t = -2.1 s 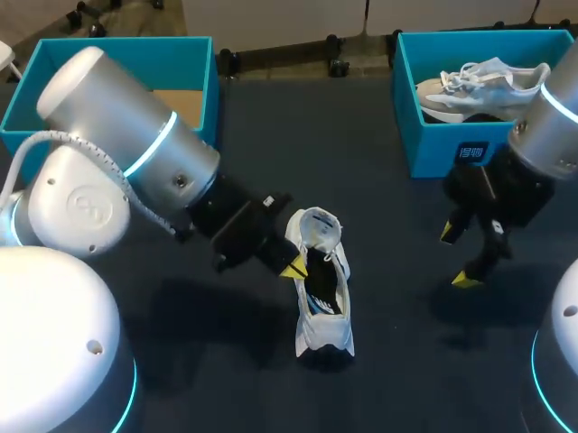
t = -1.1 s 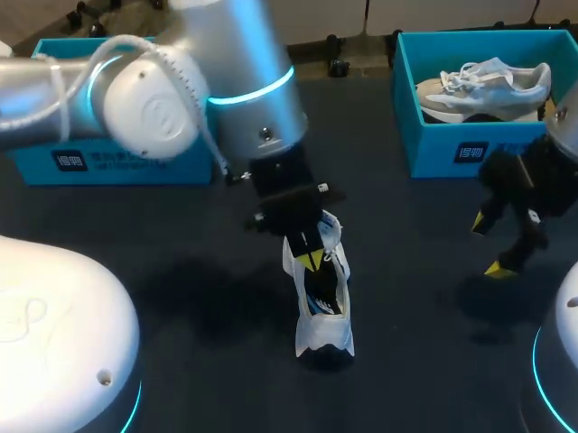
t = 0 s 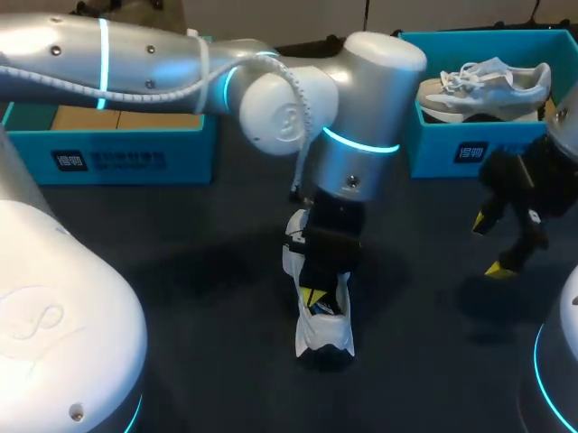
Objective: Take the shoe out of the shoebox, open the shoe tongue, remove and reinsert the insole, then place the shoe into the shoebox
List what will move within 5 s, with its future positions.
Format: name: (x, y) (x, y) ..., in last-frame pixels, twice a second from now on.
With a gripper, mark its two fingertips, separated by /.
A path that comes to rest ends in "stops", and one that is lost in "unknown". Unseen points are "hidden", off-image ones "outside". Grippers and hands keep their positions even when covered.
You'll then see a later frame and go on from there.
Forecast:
robot's left gripper: (308, 302)/(307, 302) (311, 314)/(310, 314) (317, 328)/(316, 328) (318, 313)/(317, 313) (315, 325)/(315, 325) (325, 308)/(324, 308) (312, 315)/(311, 314) (309, 322)/(308, 322) (328, 313)/(327, 313) (328, 330)/(327, 330) (324, 334)/(323, 334)

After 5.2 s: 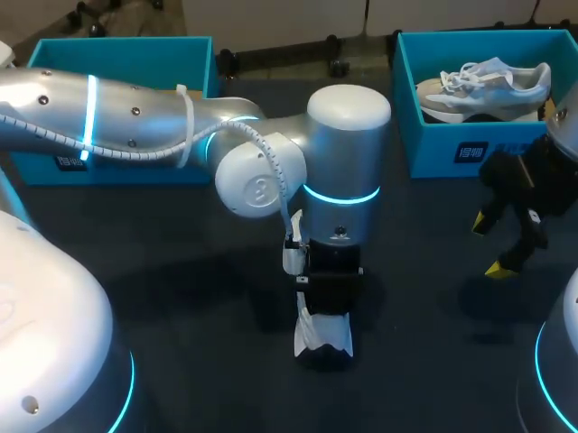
robot's left gripper: (324, 327)/(323, 327) (316, 329)/(315, 329) (322, 325)/(321, 325) (322, 301)/(321, 301) (320, 293)/(319, 293) (328, 288)/(306, 292) (342, 280)/(293, 286) (344, 269)/(295, 273) (342, 246)/(292, 251) (339, 211)/(289, 218) (327, 199)/(301, 203)

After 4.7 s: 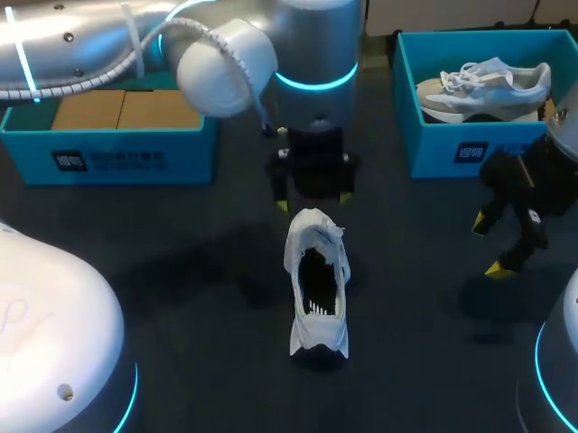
robot's left gripper: (336, 200)/(288, 206) (324, 210)/(306, 212) (319, 240)/(304, 241) (323, 237)/(309, 239) (326, 264)/(311, 266) (330, 264)/(310, 269) (329, 261)/(276, 280) (342, 261)/(290, 283) (338, 261)/(305, 299) (336, 271)/(318, 316) (322, 299)/(317, 350)

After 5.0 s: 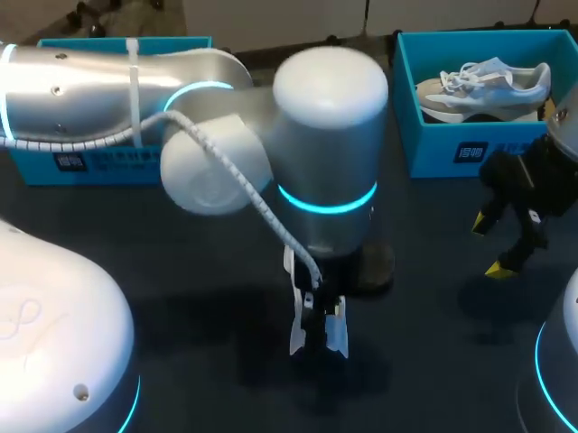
white sneaker with black logo: (317, 285) (317, 285) (317, 285) (317, 283) (318, 280) (311, 251) (286, 189) (249, 133) (219, 111) (163, 56) (109, 26)
robot's left gripper: (322, 299)/(317, 350) (317, 306)/(315, 355) (314, 316)/(315, 364) (318, 327)/(318, 369) (320, 347)/(321, 359) (318, 323)/(318, 334) (283, 246)/(282, 254) (226, 180)/(224, 188) (201, 160)/(198, 167) (149, 100)/(147, 107) (89, 66)/(86, 72)

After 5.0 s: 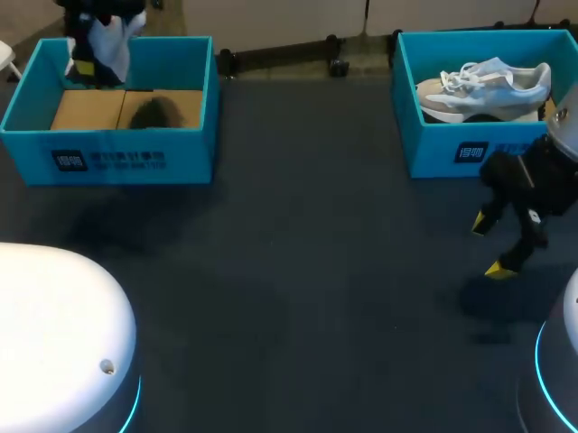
white sneaker with black logo: (109, 26) (83, 12) (71, 6) (68, 4) (68, 11) (74, 20) (77, 27) (79, 35) (81, 42) (90, 55) (100, 67)
robot's left gripper: (89, 66)/(86, 72) (57, 45)/(54, 50) (50, 37)/(47, 42) (35, 27)/(31, 32) (12, 35)/(4, 38) (2, 42)/outside outside outside (4, 51)/outside (3, 55)/outside (28, 70)/(19, 69)

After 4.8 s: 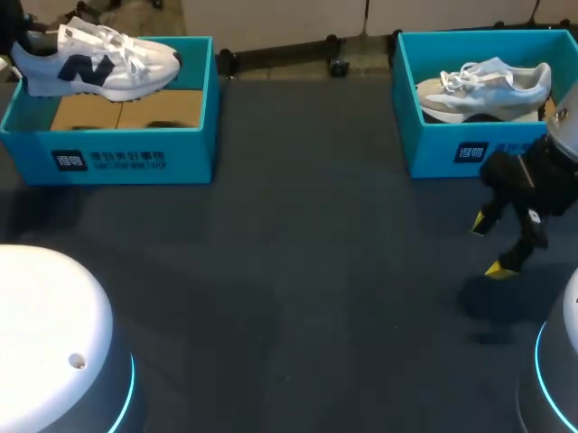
white sneaker with black logo: (96, 63) (106, 74) (108, 84) (109, 96) (111, 110) (114, 118) (119, 124) (123, 130) stops
robot's left gripper: (24, 63)/(14, 62) (36, 73)/(27, 72) (45, 85)/(36, 83) (38, 98)/(29, 96) (40, 115)/(31, 114) (54, 122)/(45, 121) (62, 128)/(54, 126) (62, 134)/(54, 133) (55, 138)/(47, 137) (57, 142)/(49, 140) (72, 133)/(36, 130)

